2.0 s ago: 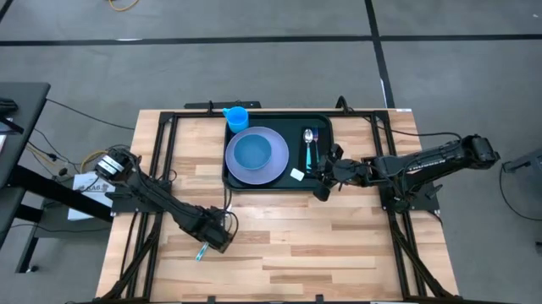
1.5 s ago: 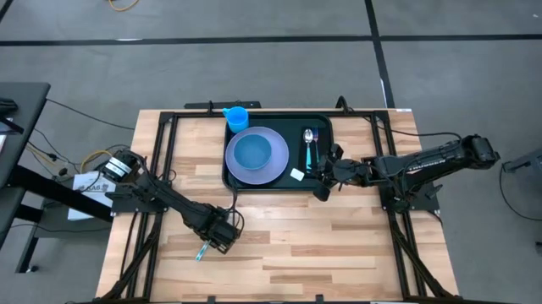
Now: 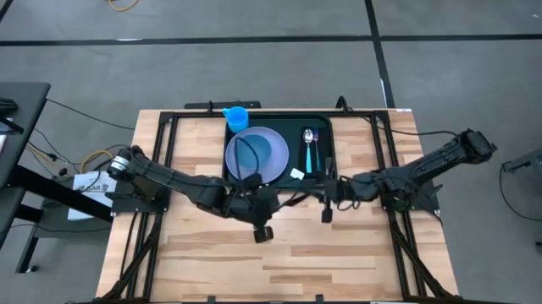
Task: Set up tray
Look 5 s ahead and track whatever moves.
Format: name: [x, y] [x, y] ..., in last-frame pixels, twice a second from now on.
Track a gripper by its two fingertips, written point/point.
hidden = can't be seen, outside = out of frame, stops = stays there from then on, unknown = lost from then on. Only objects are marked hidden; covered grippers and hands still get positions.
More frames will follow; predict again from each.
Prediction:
table knife with teal handle: [283, 205] [293, 218] [295, 224] [293, 227] stops
robot's left gripper: [275, 208]/[276, 209] [291, 216]/[291, 217] [291, 227]/[290, 228] [290, 229]/[290, 230] [290, 229]/[290, 230] [291, 229]/[290, 230] [291, 228]/[290, 229] [291, 229]/[290, 230] [287, 236]/[286, 236] [289, 231]/[289, 231] [291, 229]/[289, 230]
robot's right gripper: [299, 188]/[299, 185] [303, 211]/[302, 207] [308, 223]/[307, 219] [309, 222]/[308, 218] [311, 231]/[308, 222] [315, 237]/[311, 225] [317, 235]/[314, 225] [299, 239]/[295, 229] [305, 240]/[301, 231] [309, 244]/[305, 237] [306, 242]/[306, 241]

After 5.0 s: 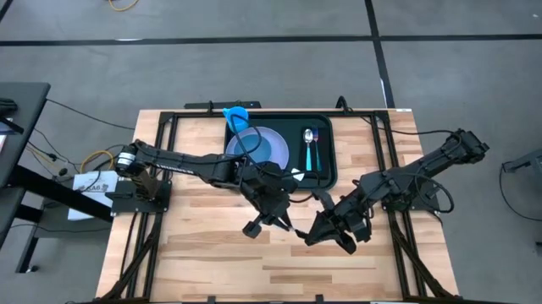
table knife with teal handle: [291, 229] [293, 225] [309, 178] [320, 148] [324, 141] [324, 143] stops
robot's left gripper: [291, 229]/[289, 230] [292, 223]/[288, 229] [270, 165]/[270, 177] [262, 148]/[264, 160] [256, 150]/[258, 161] stops
robot's right gripper: [306, 242]/[306, 241] [306, 240]/[306, 240] [303, 200]/[303, 200] [315, 128]/[315, 128] [314, 115]/[314, 115] [315, 122]/[315, 122] [317, 123]/[317, 123] [319, 125]/[319, 125] [318, 125]/[320, 124] stops

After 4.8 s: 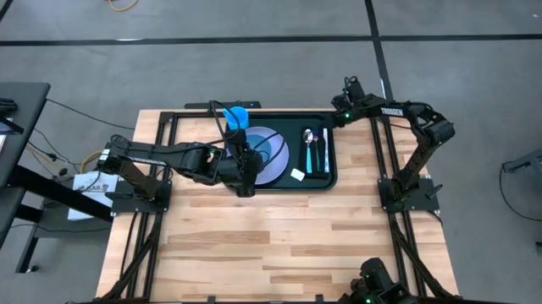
robot's left gripper: [257, 152]/[259, 164] [258, 152]/[259, 164] [260, 149]/[262, 161] [241, 137]/[246, 147] [225, 140]/[231, 147] [222, 152]/[227, 160] [222, 161]/[227, 168] [221, 168]/[225, 176] [215, 179]/[218, 187] stops
robot's right gripper: [319, 127]/[323, 126] [319, 126]/[324, 125] [319, 120]/[322, 118] [340, 130]/[342, 121] [342, 140]/[347, 132] [336, 156]/[339, 148] [335, 161]/[337, 153] stops

